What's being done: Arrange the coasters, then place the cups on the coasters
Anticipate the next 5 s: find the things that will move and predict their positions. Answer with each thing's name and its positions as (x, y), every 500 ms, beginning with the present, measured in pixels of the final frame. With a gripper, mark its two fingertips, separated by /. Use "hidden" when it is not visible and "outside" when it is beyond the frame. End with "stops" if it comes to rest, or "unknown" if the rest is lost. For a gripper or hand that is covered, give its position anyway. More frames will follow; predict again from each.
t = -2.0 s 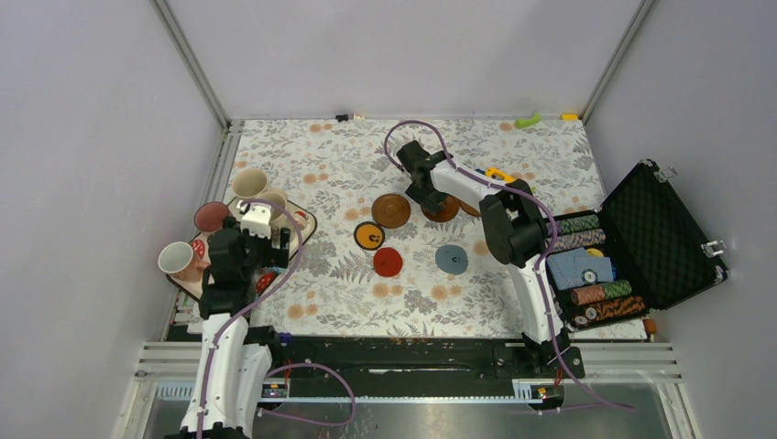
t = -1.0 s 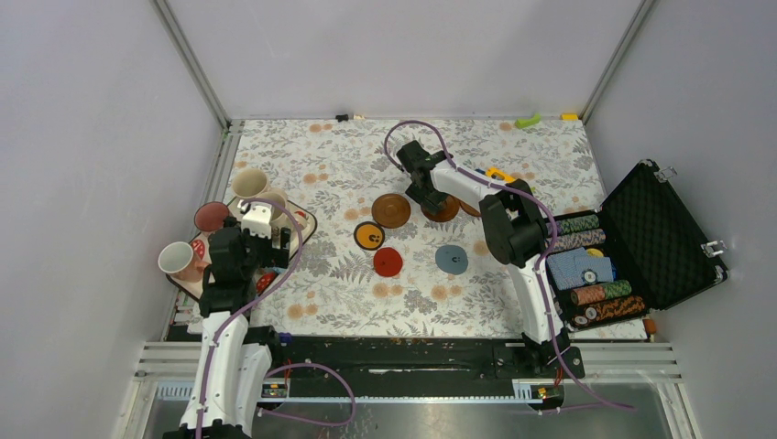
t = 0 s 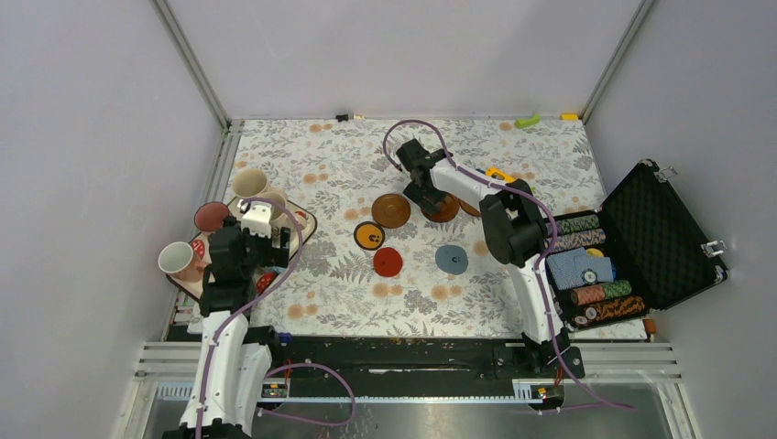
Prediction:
blue round coaster: (452, 258) (452, 258) (452, 258) (452, 258) (452, 258) (452, 258) (452, 258) (452, 258) (452, 258) (458, 252) (463, 247)
robot's right gripper: (439, 209)/(458, 185) (440, 208)/(458, 184) (451, 162)/(482, 136) (446, 211)/(476, 186) (447, 195)/(481, 181) (468, 184)/(502, 175) (451, 226)/(477, 208) (440, 256)/(458, 231) (436, 267)/(451, 240) (446, 261)/(460, 233) (460, 256)/(478, 231)

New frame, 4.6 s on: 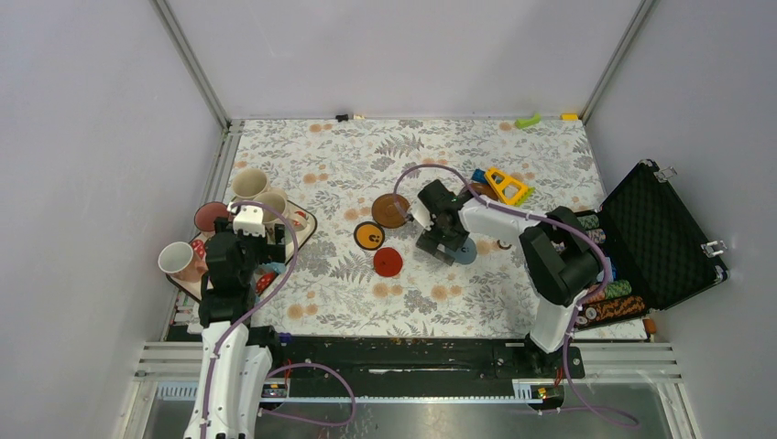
brown wooden coaster: (391, 210) (391, 210) (391, 210) (391, 210) (390, 211) hidden hidden (380, 187) stops
brown wooden coaster: hidden hidden (439, 206) (439, 203) (438, 200) (438, 200) (438, 200) (438, 200) (428, 191) stops
robot's right gripper: (450, 259)/(466, 232) (455, 243)/(474, 218) (451, 221)/(466, 193) (438, 219)/(448, 191) (410, 229)/(419, 199) (387, 209)/(396, 180) (407, 211)/(419, 181) (442, 201)/(457, 174) (431, 186)/(445, 160) (433, 188)/(447, 162) (470, 201)/(488, 174)

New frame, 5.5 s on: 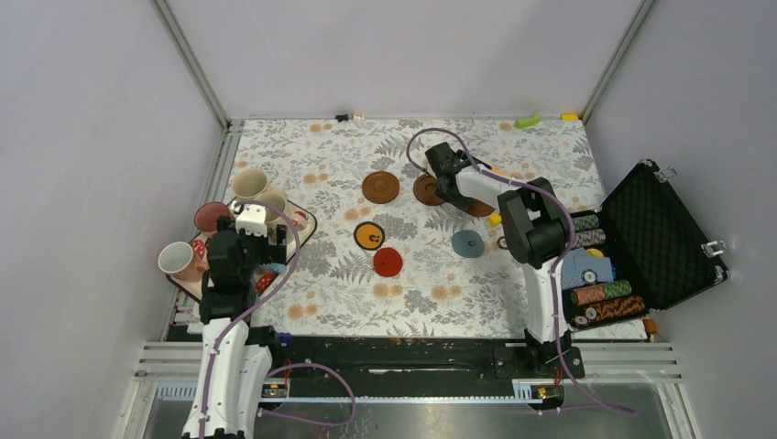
brown wooden coaster: (477, 200) (474, 185) (476, 170) (478, 176) (457, 189) (459, 188) (463, 187) stops
robot's right gripper: (476, 200)/(490, 173) (472, 177)/(485, 151) (492, 169)/(507, 144) (488, 176)/(503, 151) (458, 189)/(468, 161) (468, 187)/(479, 160) (472, 185)/(484, 159) (472, 186)/(484, 160) (470, 188)/(485, 161) (425, 172)/(441, 144) (406, 205)/(414, 176)

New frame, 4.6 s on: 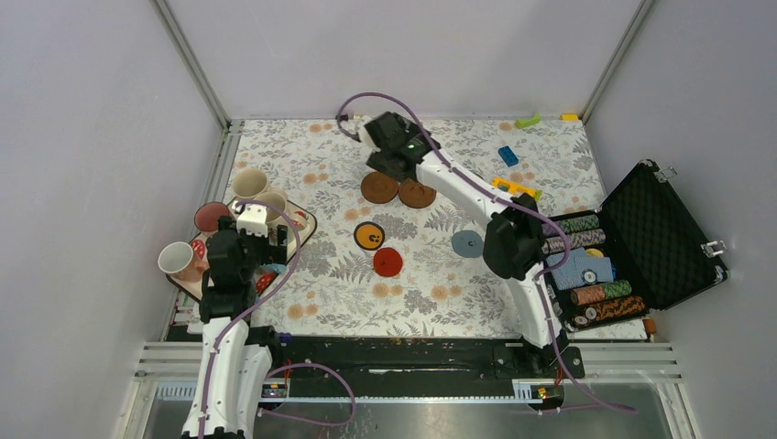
robot's right gripper: (406, 166)/(422, 137) (413, 207)/(419, 178) (413, 202)/(419, 173) (385, 161)/(399, 134) (392, 183)/(401, 156) (390, 185)/(400, 158) (386, 183)/(397, 156) (391, 188)/(404, 161) (445, 236)/(462, 204) (474, 262)/(492, 233) (465, 256)/(483, 228)

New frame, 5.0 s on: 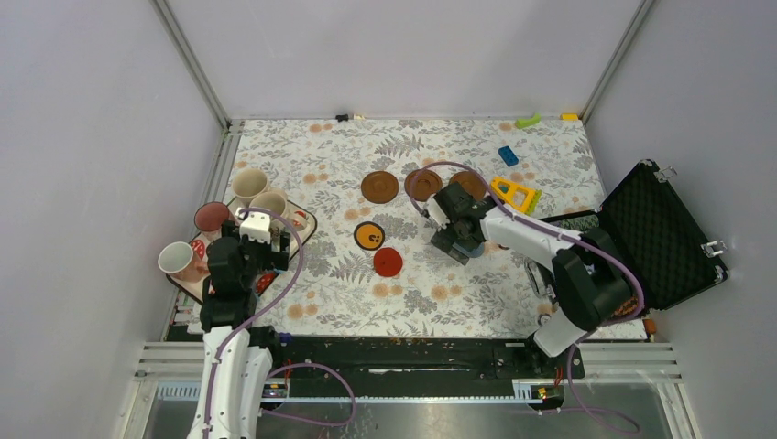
red round coaster: (387, 262) (387, 262) (387, 262) (387, 262) (387, 262) (387, 262) (387, 262) (387, 262) (389, 260) (399, 248) (406, 238)
robot's right gripper: (464, 255)/(482, 228) (458, 242)/(476, 216) (461, 242)/(481, 218) (458, 252)/(478, 228) (458, 254)/(476, 229) (460, 251)/(476, 229) (461, 250)/(482, 227) (392, 260)/(402, 227) (382, 290)/(390, 257) (382, 272)/(392, 241) (404, 254)/(423, 232)

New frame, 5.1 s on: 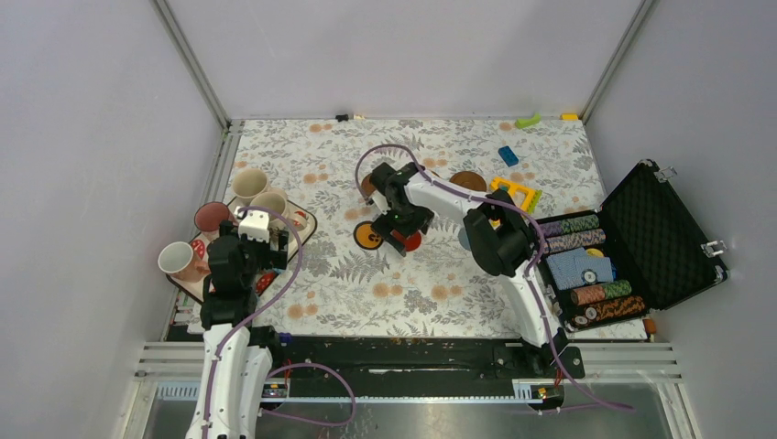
robot's right gripper: (404, 254)/(424, 233) (398, 255)/(419, 235) (392, 249)/(412, 227) (397, 240)/(419, 220) (397, 240)/(419, 222) (399, 243)/(418, 228) (421, 254)/(442, 239) (419, 248)/(442, 231) (418, 248)/(441, 231) (428, 234)/(450, 212) (448, 237)/(470, 215)

